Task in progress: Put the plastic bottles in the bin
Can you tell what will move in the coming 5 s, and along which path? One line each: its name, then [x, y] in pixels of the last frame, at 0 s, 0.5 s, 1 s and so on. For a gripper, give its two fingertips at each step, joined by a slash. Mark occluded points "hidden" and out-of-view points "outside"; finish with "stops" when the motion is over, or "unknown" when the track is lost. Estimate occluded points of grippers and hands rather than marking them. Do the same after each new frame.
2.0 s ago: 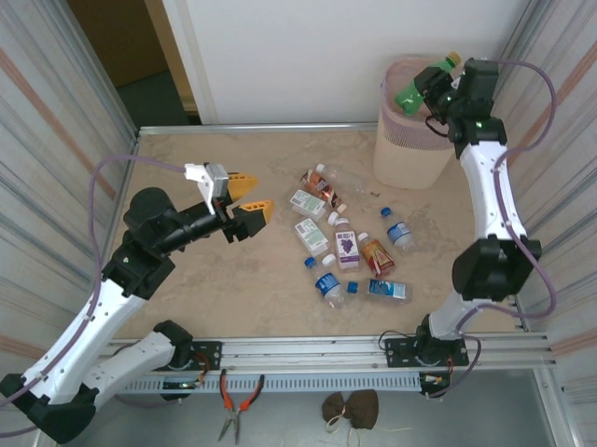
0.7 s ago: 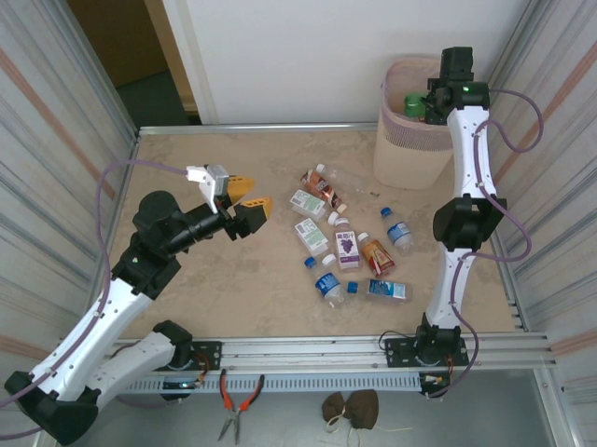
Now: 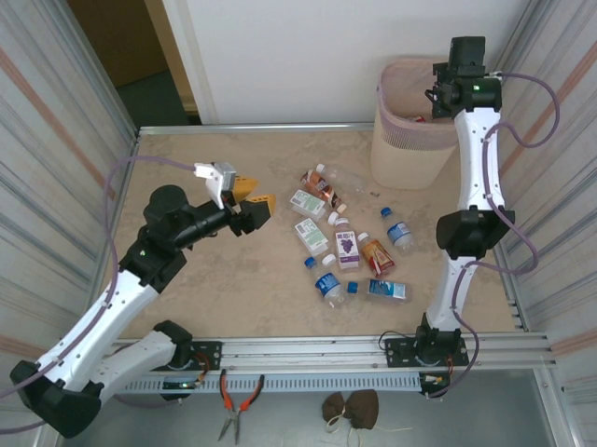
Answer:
clear bottle with white-green label: [314, 240] [314, 240] [314, 240] [314, 240] [314, 240] [314, 240] [307, 221] [298, 198] [292, 186] [291, 194] [290, 197]
robot's left gripper: [258, 183]/[274, 198] [261, 188]/[279, 191] [275, 213]/[298, 206] [292, 233]/[317, 221] [299, 240]/[321, 226] [301, 242]/[318, 230] [298, 226]/[315, 214] [291, 188]/[309, 184] [292, 169]/[302, 182] [292, 172]/[293, 199] [298, 180]/[296, 211]
robot's right gripper: [441, 76]/[441, 104] [430, 71]/[441, 96] [431, 111]/[449, 132] [445, 132]/[463, 154] [449, 136]/[467, 158] [449, 138]/[467, 159] [446, 137]/[465, 156] [400, 139]/[418, 147] [350, 165]/[365, 150] [311, 217]/[314, 177] [295, 221]/[294, 185]

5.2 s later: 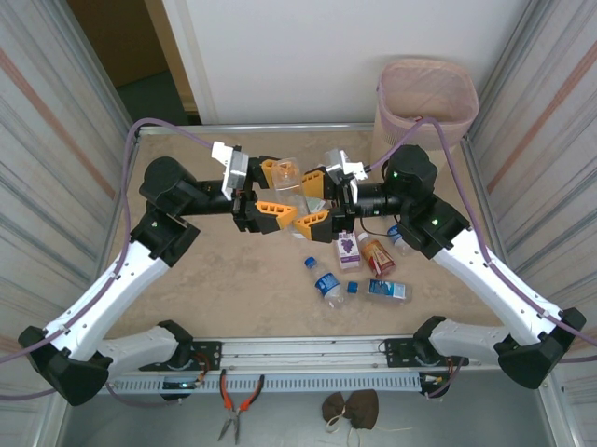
clear bottle with white-green label: [290, 197] [295, 194] [367, 117] [422, 77] [414, 90] [407, 102] [403, 112] stops
robot's left gripper: [298, 179]/[296, 210] [291, 172]/[293, 209] [278, 171]/[286, 209] [280, 176]/[290, 209] [277, 179]/[289, 208] [278, 183]/[291, 208] [278, 183]/[291, 208] [274, 191]/[290, 202] [266, 228]/[286, 219] [289, 259]/[306, 249] [304, 267]/[318, 257]
robot's right gripper: [294, 221]/[293, 191] [299, 215]/[299, 188] [358, 135]/[374, 122] [409, 82]/[429, 85] [400, 88]/[417, 91] [393, 109]/[412, 113] [394, 106]/[415, 111] [404, 98]/[427, 102] [405, 125]/[429, 128] [402, 141]/[426, 144] [405, 145]/[429, 148]

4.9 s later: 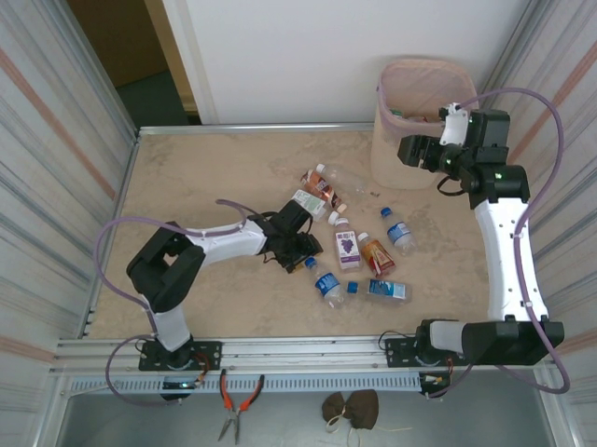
water bottle with blue label: [326, 283] [326, 283] [322, 274] [311, 251] [301, 227] [302, 216] [303, 212] [303, 211] [305, 204] [367, 147] [431, 97]
robot's left gripper: [303, 265]/[318, 255] [308, 267]/[318, 259] [307, 260]/[314, 255] [293, 223]/[300, 219] [291, 190]/[297, 192] [294, 181]/[298, 188] [296, 183]/[299, 191] [296, 183]/[299, 191] [277, 169]/[289, 195] [268, 170]/[284, 196] [267, 170]/[283, 196]
robot's right gripper: [403, 145]/[428, 148] [406, 145]/[431, 148] [407, 145]/[432, 148] [377, 161]/[401, 157] [328, 187]/[346, 172] [304, 217]/[318, 191] [293, 221]/[303, 198] [294, 218]/[301, 200] [299, 207]/[308, 191] [363, 138]/[379, 130] [428, 86]/[446, 85]

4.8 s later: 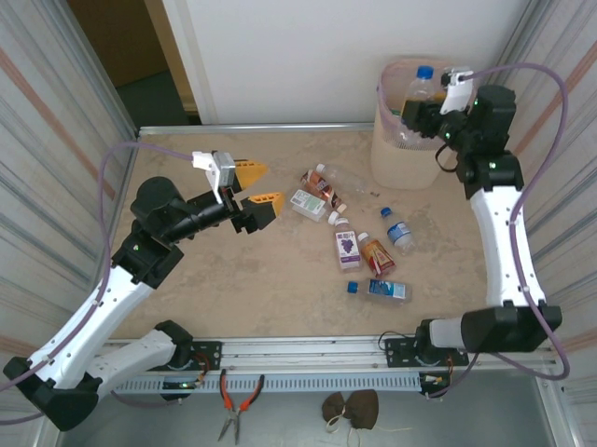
water bottle with blue label: [416, 107] [452, 81] [447, 91] [441, 101] [431, 99] [413, 102] stops
robot's left gripper: [267, 170]/[283, 196] [267, 173]/[283, 197] [266, 174]/[283, 196] [265, 175]/[282, 196] [269, 178]/[286, 196] [272, 182]/[288, 199] [276, 190]/[290, 201] [275, 197]/[290, 206] [269, 196]/[286, 204] [264, 192]/[281, 199] [263, 191]/[280, 197]
robot's right gripper: [408, 101]/[426, 98] [444, 73]/[461, 74] [438, 98]/[454, 99] [431, 106]/[455, 105] [431, 96]/[457, 95] [433, 108]/[453, 108] [413, 135]/[433, 134] [387, 195]/[406, 190] [378, 213]/[393, 206] [375, 213]/[388, 205] [377, 215]/[387, 209]

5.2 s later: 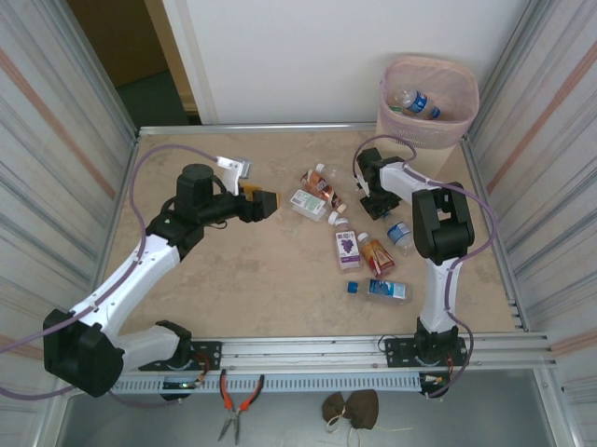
water bottle with blue label: [398, 232] [399, 210] [405, 174] [427, 87] [437, 99] [446, 112] [446, 115] stops
robot's left gripper: [263, 191]/[280, 197] [262, 191]/[279, 197] [264, 190]/[281, 196] [264, 185]/[281, 191] [261, 183]/[278, 188] [261, 184]/[279, 189] [261, 184]/[279, 189] [261, 184]/[278, 188] [270, 188]/[285, 190] [270, 197]/[290, 188] [283, 205]/[302, 188]
robot's right gripper: [378, 214]/[387, 209] [376, 197]/[384, 192] [396, 139]/[405, 138] [446, 41]/[455, 42] [450, 49]/[459, 49] [452, 83]/[461, 82] [444, 97]/[459, 96] [442, 88]/[463, 87] [429, 88]/[452, 86] [423, 112]/[447, 109] [424, 125]/[448, 122]

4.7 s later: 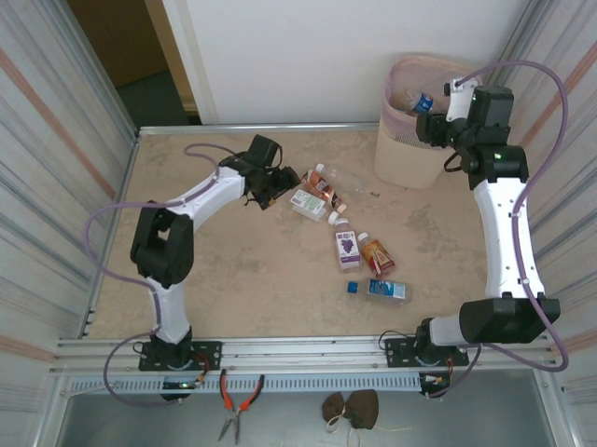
clear bottle with white-green label: [312, 207] [312, 207] [312, 207] [307, 210] [301, 213] [287, 227] [277, 243] [272, 246] [280, 223] [289, 193] [289, 180]
robot's left gripper: [276, 200]/[296, 186] [287, 209]/[304, 191] [290, 208]/[306, 189] [290, 211]/[305, 194] [281, 212]/[296, 197] [270, 218]/[290, 211] [262, 234]/[286, 230] [262, 237]/[283, 234] [268, 211]/[288, 209] [284, 174]/[296, 176] [290, 156]/[294, 173]
robot's right gripper: [425, 119]/[448, 116] [425, 125]/[448, 123] [425, 126]/[449, 124] [425, 130]/[449, 127] [423, 130]/[446, 128] [415, 138]/[438, 135] [410, 140]/[433, 136] [411, 140]/[433, 136] [396, 149]/[417, 145] [361, 159]/[377, 150] [326, 184]/[336, 162]

